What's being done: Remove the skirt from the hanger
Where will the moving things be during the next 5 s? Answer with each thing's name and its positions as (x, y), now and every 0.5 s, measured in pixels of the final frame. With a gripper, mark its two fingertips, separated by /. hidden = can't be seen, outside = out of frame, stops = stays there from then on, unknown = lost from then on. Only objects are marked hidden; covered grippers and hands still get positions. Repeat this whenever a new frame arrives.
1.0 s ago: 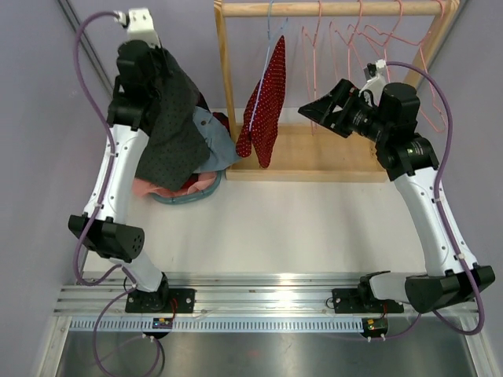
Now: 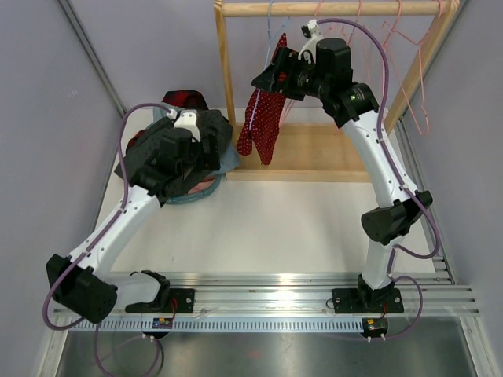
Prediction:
red polka-dot skirt: (263, 109) (261, 110) (274, 110) (283, 117) (292, 122) (295, 152) (293, 166) (272, 233) (236, 169) (185, 96) (193, 122)
blue wire hanger: (265, 67) (260, 69) (283, 73) (300, 77) (307, 81) (305, 79) (329, 75) (333, 65) (315, 62) (300, 58) (311, 64)
pink wire hanger: (307, 67) (310, 67) (312, 67) (316, 70) (322, 71) (312, 67) (314, 63) (338, 52) (333, 48) (330, 51) (337, 58)
pink wire hanger: (346, 67) (346, 67) (343, 67) (345, 69) (352, 69) (355, 69) (346, 63) (357, 54) (358, 55) (357, 57) (355, 61)
pink wire hanger: (381, 67) (380, 69) (381, 67) (379, 67) (383, 67) (385, 67) (381, 65) (381, 59) (387, 59) (389, 59) (383, 62)
pink wire hanger: (413, 71) (411, 71) (413, 69) (413, 67) (413, 67) (415, 67) (416, 65) (420, 61) (429, 65) (426, 67) (419, 67)
robot's left gripper: (190, 155)/(218, 155) (192, 165)/(221, 167) (225, 157)/(251, 171) (258, 163)/(279, 181) (275, 163)/(275, 163) (271, 230)/(271, 230) (270, 266)/(270, 266) (276, 291)/(276, 291) (253, 154)/(253, 154) (148, 24)/(149, 24) (176, 124)/(201, 118)
robot's right gripper: (254, 83)/(275, 88) (244, 96)/(244, 96) (264, 95)/(264, 95) (278, 106)/(278, 106) (283, 110)/(283, 110) (285, 106)/(285, 106) (304, 95)/(304, 95) (313, 69)/(313, 69) (299, 91)/(299, 91) (282, 78)/(282, 78) (275, 88)/(289, 104)

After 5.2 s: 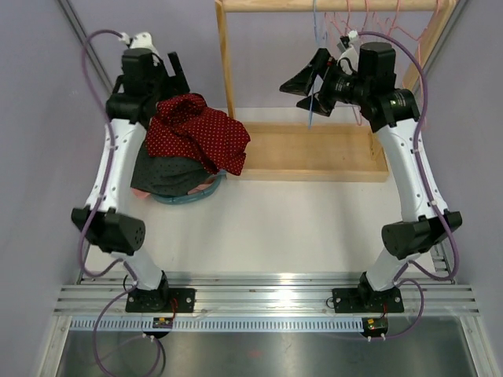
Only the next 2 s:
blue wire hanger: (316, 66) (314, 65) (304, 65) (299, 65) (307, 64)
pink wire hanger: (340, 61) (337, 63) (330, 64) (321, 64) (321, 64)
pink wire hanger: (354, 63) (350, 63) (344, 63) (340, 64) (347, 64)
pink wire hanger: (381, 63) (380, 64) (374, 64) (369, 63) (369, 63)
pink wire hanger: (417, 67) (412, 67) (408, 66) stops
robot's left gripper: (155, 90)/(184, 82) (157, 163)/(185, 161) (161, 198)/(187, 194) (180, 204)/(205, 203) (184, 213)/(212, 216)
robot's right gripper: (282, 89)/(298, 104) (307, 166)/(324, 168) (349, 197)/(372, 203) (349, 196)/(377, 201) (345, 198)/(372, 202)

